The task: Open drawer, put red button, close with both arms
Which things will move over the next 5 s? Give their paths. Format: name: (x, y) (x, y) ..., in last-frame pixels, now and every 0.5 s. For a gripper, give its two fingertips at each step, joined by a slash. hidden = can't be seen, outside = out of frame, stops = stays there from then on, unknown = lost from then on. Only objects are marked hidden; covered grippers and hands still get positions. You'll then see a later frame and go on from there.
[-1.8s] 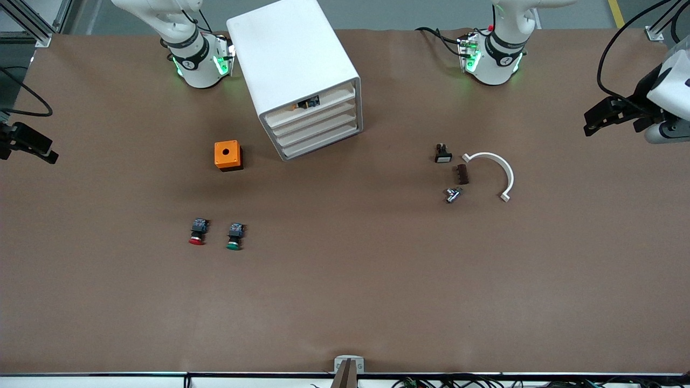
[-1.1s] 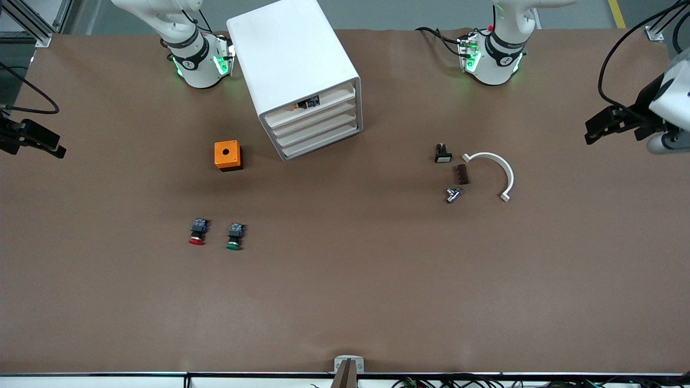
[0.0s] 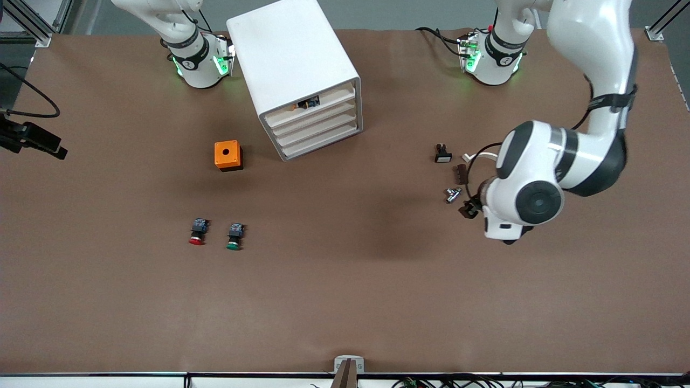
white drawer: (303, 88) (303, 88) (303, 88) (303, 88) (303, 88) (303, 88) (303, 88) (311, 109) (320, 133) (325, 143) (325, 143)
robot's left gripper: (467, 203)/(492, 180) (426, 197)/(443, 172) (383, 180)/(390, 152) (355, 159)/(353, 136) (341, 144)/(336, 126) (331, 131)/(328, 115) (323, 118)/(321, 107) (326, 122)/(325, 119) (346, 158)/(345, 155) (344, 182)/(342, 163) (381, 215)/(375, 189)
robot's right gripper: (21, 149)/(63, 155) (60, 140)/(97, 154) (104, 137)/(136, 157) (135, 140)/(165, 161) (140, 172)/(171, 188) (135, 207)/(168, 211) (160, 227)/(190, 228) (180, 226)/(207, 227) (188, 224)/(209, 225) (194, 225)/(206, 225) (200, 215)/(212, 217)

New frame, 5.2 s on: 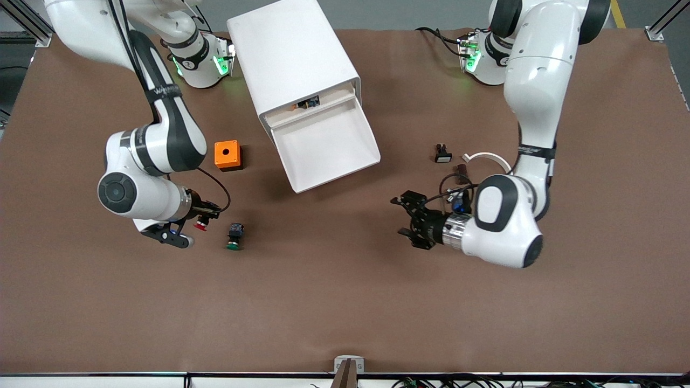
red push button: (205, 218) (223, 199) (277, 174) (309, 170) (317, 168) (324, 166) (329, 165) (328, 164) (325, 152) hidden hidden
white drawer: (325, 143) (325, 143) (325, 143) (325, 143) (325, 143) (325, 143) (325, 143) (324, 142) (318, 126) (311, 108) (304, 90)
robot's left gripper: (398, 229)/(391, 201) (457, 252)/(451, 216) (474, 244)/(478, 208) (469, 232)/(483, 201) (460, 227)/(482, 201) (429, 226)/(456, 208) (379, 225)/(407, 214) (342, 197)/(370, 189) (319, 166)/(347, 156) (306, 140)/(332, 130) (306, 139)/(332, 129)
robot's right gripper: (203, 207)/(216, 211) (229, 185)/(240, 195) (284, 163)/(293, 175) (317, 161)/(323, 172) (333, 157)/(339, 169) (319, 157)/(333, 184) (257, 181)/(276, 207) (177, 193)/(202, 216) (106, 198)/(137, 211) (64, 181)/(103, 189) (23, 152)/(67, 161)

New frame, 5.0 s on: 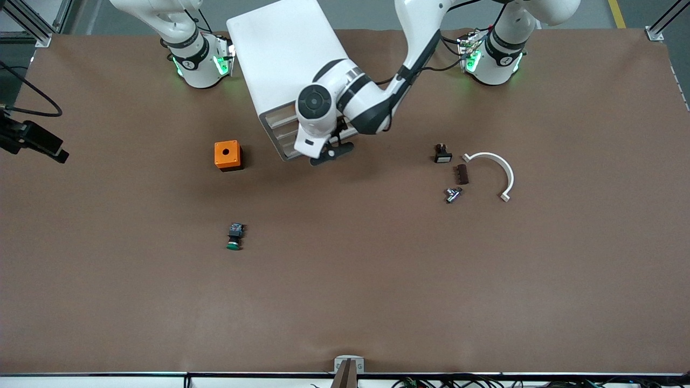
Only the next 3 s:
robot's left gripper: (308, 143)/(334, 132) (398, 214)/(422, 191) (491, 217)/(522, 195) (563, 199)/(603, 186) (589, 161)/(632, 153) (581, 143)/(624, 136) (580, 142)/(622, 135)

